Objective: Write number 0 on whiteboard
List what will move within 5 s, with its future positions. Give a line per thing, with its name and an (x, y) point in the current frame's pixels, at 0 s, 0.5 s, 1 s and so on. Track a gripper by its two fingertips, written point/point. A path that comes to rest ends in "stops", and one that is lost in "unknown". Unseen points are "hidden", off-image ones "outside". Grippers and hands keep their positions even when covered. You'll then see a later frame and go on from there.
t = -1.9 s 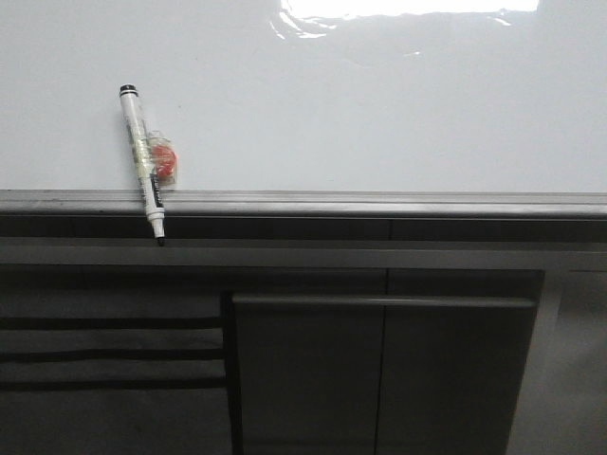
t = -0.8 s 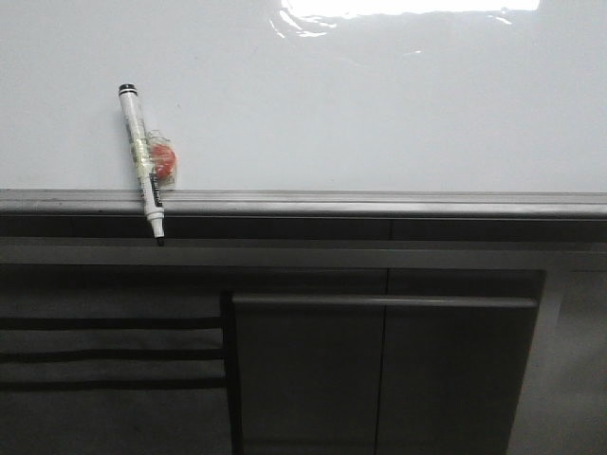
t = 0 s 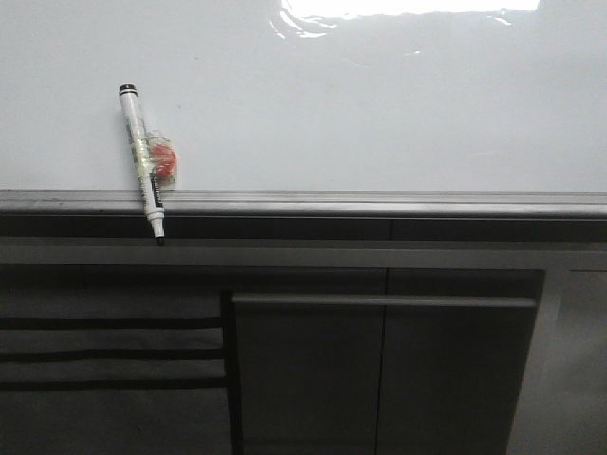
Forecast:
white marker with taped red magnet: (147, 161) (147, 161) (147, 161) (147, 161) (150, 160) (162, 150) (182, 113) (262, 68) (260, 96) (257, 124) (255, 147)
robot's left gripper: outside outside (62, 180)/(107, 176) (122, 197)/(163, 192) (151, 183)/(183, 179) (165, 183)/(175, 184) (145, 164)/(148, 170) (253, 114)/(251, 121) (228, 178)/(227, 187) (215, 187)/(214, 197) (215, 187)/(214, 197)
robot's right gripper: outside outside outside outside outside outside outside outside (409, 34)/(401, 26) (338, 83)/(339, 70) (282, 89)/(289, 76)

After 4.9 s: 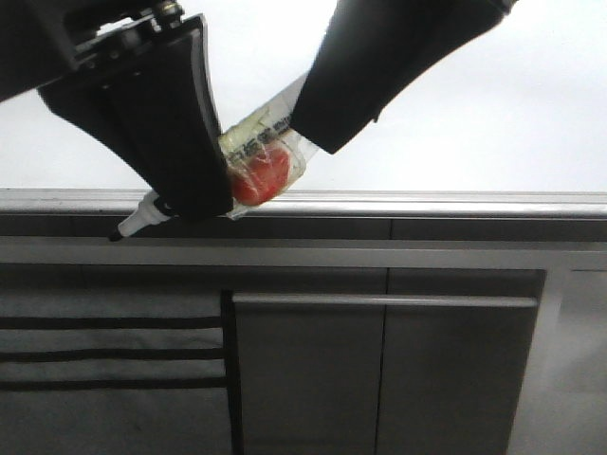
white marker with taped red magnet: (255, 147) (257, 148) (259, 149) (310, 114) (373, 70) (414, 45) (385, 90) (389, 100) (422, 60) (440, 29) (423, 25)
robot's left gripper: (215, 187)/(214, 197) (214, 187)/(213, 197) (218, 177)/(216, 200) (75, 54)/(90, 70) outside outside outside outside outside/(13, 36) (307, 41)/(334, 69) (346, 88)/(364, 112)
robot's right gripper: (290, 91)/(296, 78) (280, 86)/(284, 79) (282, 85)/(284, 80) outside (519, 22)/(531, 29) (441, 27)/(453, 29) (381, 109)/(392, 111) (401, 48)/(412, 51) outside outside outside

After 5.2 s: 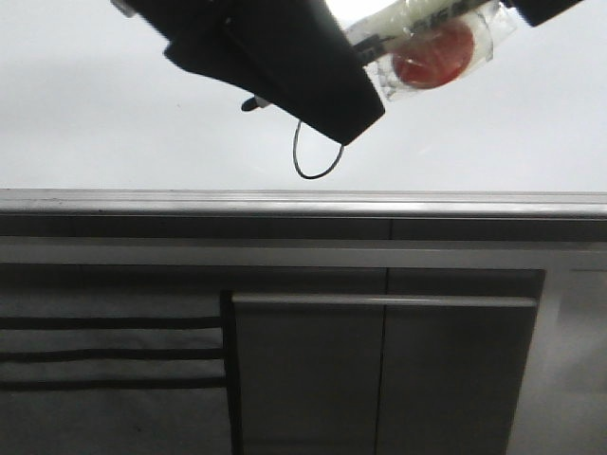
white marker with taped red magnet: (423, 24) (305, 59) (224, 79) (143, 99) stops
robot's left gripper: (350, 94)/(360, 107) (248, 91)/(254, 97) (135, 98)/(145, 100) (131, 123)/(157, 128) (130, 108)/(161, 110) outside outside outside outside stops

